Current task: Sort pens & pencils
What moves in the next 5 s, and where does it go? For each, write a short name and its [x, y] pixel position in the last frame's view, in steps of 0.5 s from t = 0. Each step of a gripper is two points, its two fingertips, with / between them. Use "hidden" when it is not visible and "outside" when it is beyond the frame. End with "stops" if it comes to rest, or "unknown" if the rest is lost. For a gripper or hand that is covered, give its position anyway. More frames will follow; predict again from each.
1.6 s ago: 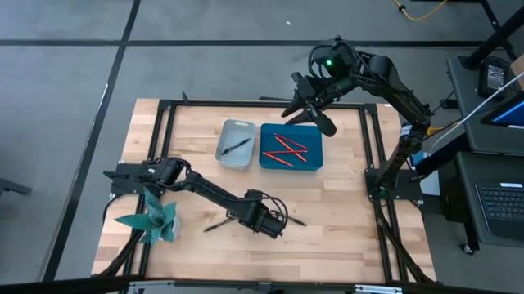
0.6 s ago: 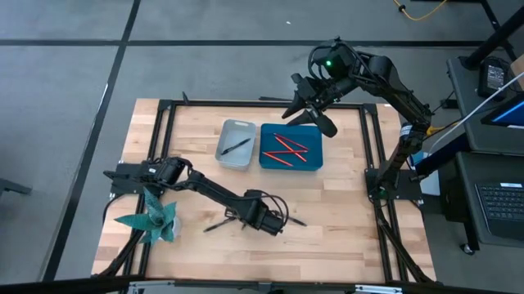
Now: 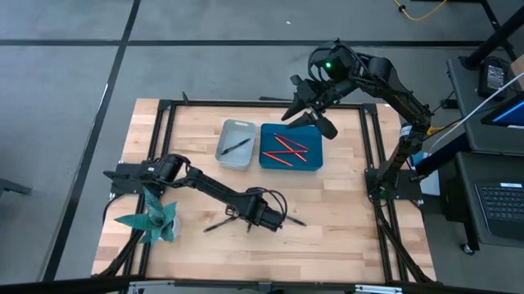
black pen: [251, 216] [246, 209] [245, 197] [244, 173] [232, 147] [230, 139] [232, 140] [234, 143] stops
robot's left gripper: [251, 215]/[253, 215] [248, 210]/[249, 211] [247, 200]/[248, 200] [250, 173]/[251, 173] [222, 148]/[223, 148] [230, 136]/[231, 136] [234, 141]/[235, 142] [235, 141]/[238, 141] [239, 137]/[242, 138] [231, 177]/[234, 179] [219, 218]/[222, 221]

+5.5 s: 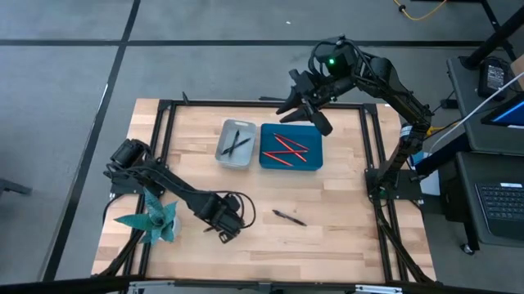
black pen: [221, 224] [221, 224] [221, 224] [221, 224] [221, 224] [221, 224] [222, 222] [223, 217] [224, 212] [229, 189] [234, 166]
robot's left gripper: [221, 218]/[223, 222] [223, 222]/[225, 225] [220, 226]/[222, 229] [220, 224]/[222, 227] [219, 224]/[221, 226] [218, 222]/[219, 225] [217, 220]/[219, 223] [219, 220]/[220, 221] [223, 211]/[224, 211] [226, 166]/[227, 167] [232, 140]/[233, 140]

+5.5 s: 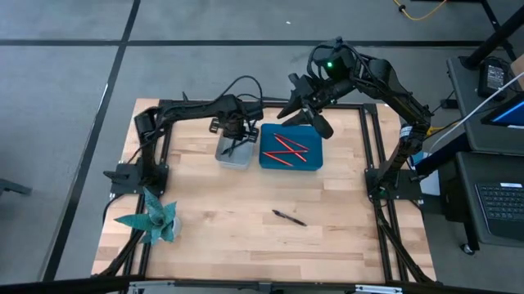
robot's left gripper: [235, 139]/[236, 140] [237, 140]/[239, 141] [234, 142]/[238, 144] [244, 154]/[247, 157] [253, 190]/[254, 195] [258, 198]/[257, 203] [272, 199]/[271, 204] [274, 197]/[272, 202] [279, 209]/[277, 213] [285, 207]/[283, 211] [286, 211]/[284, 215]
robot's right gripper: [282, 126]/[278, 119] [282, 127]/[279, 120] [282, 127]/[279, 120] [282, 127]/[279, 121] [281, 128]/[276, 122] [282, 99]/[276, 93] [283, 89]/[278, 83] [284, 90]/[279, 84] [284, 94]/[278, 88] [283, 102]/[277, 96] [282, 110]/[276, 105]

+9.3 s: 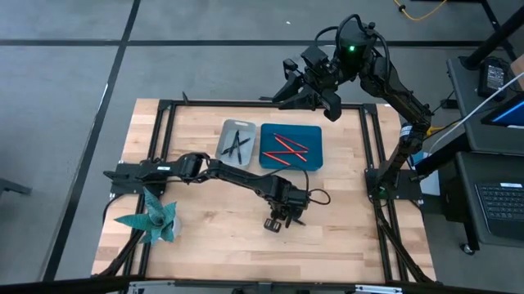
black pen: [289, 216] [289, 216] hidden hidden hidden hidden hidden hidden [233, 136] [233, 141] [234, 146]
robot's left gripper: [285, 213]/[284, 215] [285, 213]/[284, 214] [281, 205]/[281, 207] [287, 197]/[286, 199] [281, 190]/[281, 191] [274, 164]/[274, 165] [257, 144]/[258, 145] [232, 127]/[233, 128] [225, 131]/[226, 131] [229, 136]/[230, 137] [232, 142]/[233, 143]
robot's right gripper: [279, 107]/[274, 102] [279, 107]/[273, 101] [279, 107]/[273, 101] [279, 107]/[273, 102] [278, 109]/[273, 104] [278, 111]/[273, 106] [279, 117]/[274, 112] stops

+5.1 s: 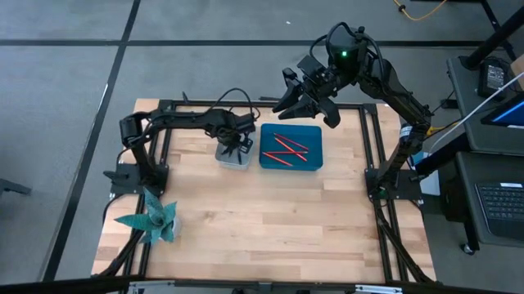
robot's left gripper: [232, 143]/[233, 143] [230, 152]/[231, 152] [230, 153]/[231, 154] [231, 151]/[235, 153] [239, 119]/[243, 122] [223, 112]/[227, 115] [207, 132]/[210, 136] [180, 115]/[184, 118] [168, 119]/[171, 121] [162, 125]/[165, 127] [174, 129]/[177, 131]
robot's right gripper: [279, 118]/[274, 112] [279, 118]/[274, 112] [279, 118]/[274, 112] [279, 118]/[274, 112] [279, 117]/[274, 111] [297, 120]/[293, 114] [329, 151]/[324, 143] [355, 142]/[351, 133] [391, 136]/[389, 128] [410, 155]/[408, 147] [404, 158]/[402, 150]

